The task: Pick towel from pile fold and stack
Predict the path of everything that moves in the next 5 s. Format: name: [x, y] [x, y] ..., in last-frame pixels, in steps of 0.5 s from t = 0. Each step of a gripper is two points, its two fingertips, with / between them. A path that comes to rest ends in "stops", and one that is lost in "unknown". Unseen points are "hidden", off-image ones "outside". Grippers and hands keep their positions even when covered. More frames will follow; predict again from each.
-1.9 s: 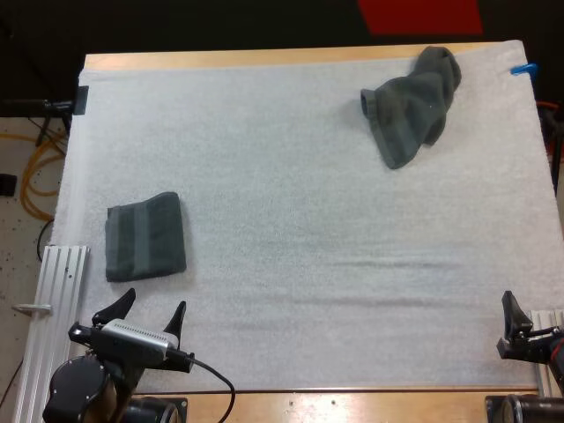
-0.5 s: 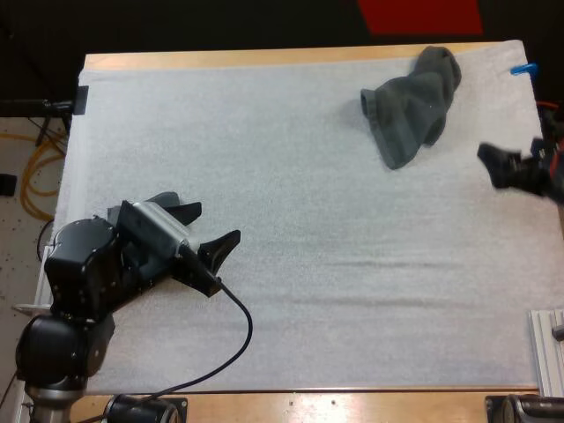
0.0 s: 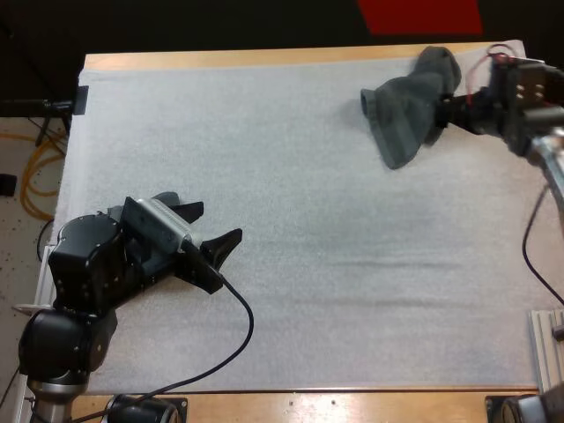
dark gray towel: [412, 106] [412, 106] [413, 103] [432, 107] [425, 179] [339, 222] [286, 175] [275, 161] stops
robot's right gripper: [442, 108]/[488, 98] [431, 102]/[466, 101] [432, 104]/[433, 105] [465, 33]/[466, 33] [431, 136]/[432, 136] [326, 187]/[327, 187] [270, 116]/[277, 115] [260, 135]/[290, 127] [321, 176]/[356, 149] [290, 196]/[311, 180] [287, 199]/[306, 183]

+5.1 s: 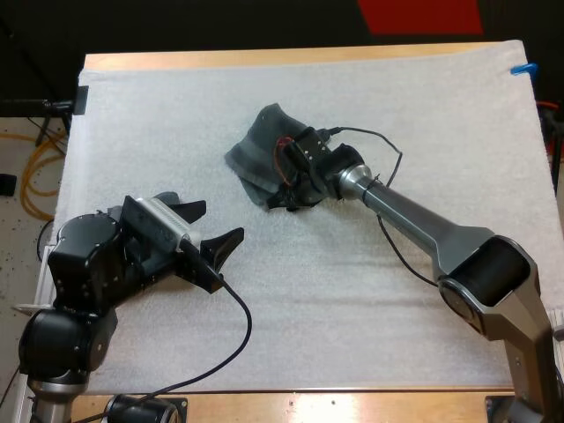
dark gray towel: [275, 158] [279, 145] [314, 163] hidden [370, 211] [328, 238] [310, 249] stops
robot's left gripper: [208, 208]/[242, 229] [208, 208]/[242, 229] [208, 208]/[242, 229] [208, 208]/[242, 229] [208, 208]/[242, 229] [208, 208]/[242, 229] [208, 208]/[242, 230] [172, 237]/[213, 253] [166, 248]/[208, 263] stops
robot's right gripper: [290, 197]/[307, 184] [309, 155]/[309, 155] [345, 85]/[345, 84] [445, 53]/[446, 53] [344, 162]/[344, 162] [252, 215]/[252, 215] [243, 249]/[264, 212] [297, 272]/[322, 236] [331, 278]/[363, 259] [316, 287]/[346, 277] [316, 282]/[328, 279]

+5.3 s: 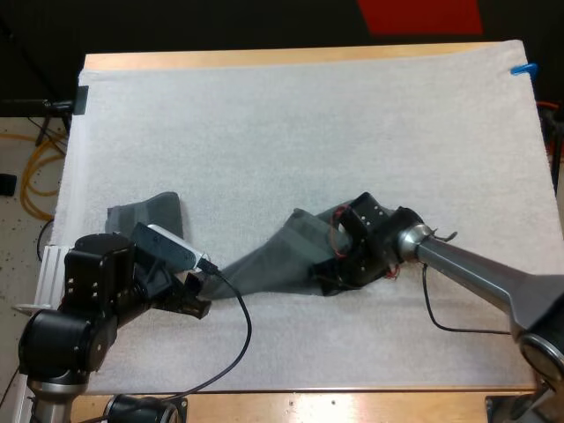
dark gray towel: [310, 251] [322, 254] [327, 255] [328, 255] [345, 265] [336, 263] [327, 265] [314, 286] [304, 296] [306, 262] [306, 243]
robot's left gripper: [169, 250]/[210, 265] [217, 274]/[249, 295] [225, 281]/[253, 308] [237, 302]/[259, 320] [280, 329]/[280, 329] [279, 268]/[279, 267] [271, 275]/[271, 275] [248, 297]/[248, 297] [243, 274]/[244, 275] [264, 206]/[264, 206] [261, 190]/[269, 191]
robot's right gripper: [331, 284]/[332, 284] [363, 278]/[363, 278] [363, 279]/[364, 279] [364, 279]/[364, 279] [383, 273]/[384, 273] [401, 255]/[402, 254] [390, 257]/[390, 256] [379, 313]/[380, 312] [377, 261]/[378, 260] [366, 194]/[367, 194] [363, 182]/[365, 181]

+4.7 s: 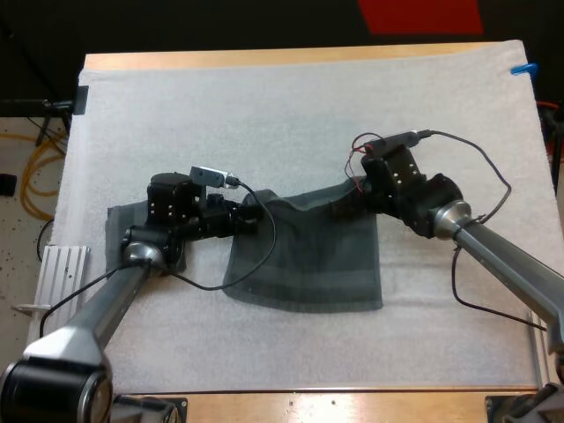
robot's left gripper: [268, 203]/[269, 203] [247, 171]/[265, 172] [234, 138]/[255, 144] [189, 193]/[215, 203] [179, 261]/[205, 267] [181, 288]/[220, 294] [185, 298]/[224, 304] [188, 298]/[226, 304] [208, 277]/[242, 286] [234, 275]/[268, 287] [242, 281]/[275, 291]
robot's right gripper: [366, 183]/[366, 182] [348, 178]/[370, 166] [352, 153]/[388, 133] [415, 197]/[458, 178] [439, 271]/[480, 257] [389, 292]/[421, 285] [364, 299]/[393, 296] [368, 299]/[378, 298] [383, 301]/[385, 300] stops

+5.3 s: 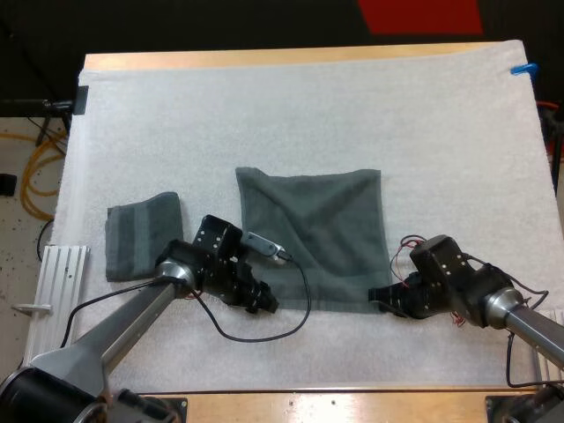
dark gray towel: [314, 241] [316, 247] [320, 263] [317, 247] [316, 237] [316, 232] stops
robot's left gripper: [263, 289]/[284, 297] [271, 298]/[272, 299] [272, 321]/[273, 321] [276, 273]/[277, 273] [259, 249]/[260, 248] [254, 235]/[260, 234] [246, 208]/[264, 210] [230, 165]/[251, 173] [205, 217]/[235, 231] [197, 259]/[228, 271] [201, 260]/[231, 273]
robot's right gripper: [387, 301]/[389, 301] [390, 305]/[392, 305] [400, 312]/[401, 312] [369, 269]/[370, 269] [382, 237]/[383, 237] [390, 226]/[391, 227] [362, 199]/[387, 197] [359, 170]/[387, 160] [367, 201]/[368, 200] [370, 219]/[370, 219] [343, 234]/[343, 234]

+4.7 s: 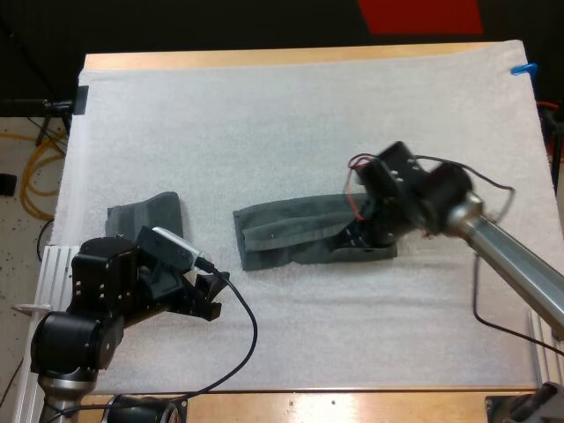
robot's left gripper: [198, 259]/[229, 271] [201, 260]/[231, 273] [201, 260]/[231, 273] [201, 260]/[231, 273] [201, 260]/[231, 273] [201, 260]/[231, 273] [201, 260]/[231, 273] [202, 250]/[232, 260] [219, 247]/[245, 253] [221, 248]/[247, 254] [224, 248]/[249, 255]
robot's right gripper: [354, 234]/[354, 234] [341, 239]/[341, 239] [338, 238]/[338, 238] [333, 232]/[333, 231] [320, 186]/[320, 186] [308, 143]/[323, 132] [341, 151]/[396, 115] [420, 156]/[476, 142] [400, 193]/[441, 192] [393, 197]/[429, 203] [353, 214]/[386, 219]

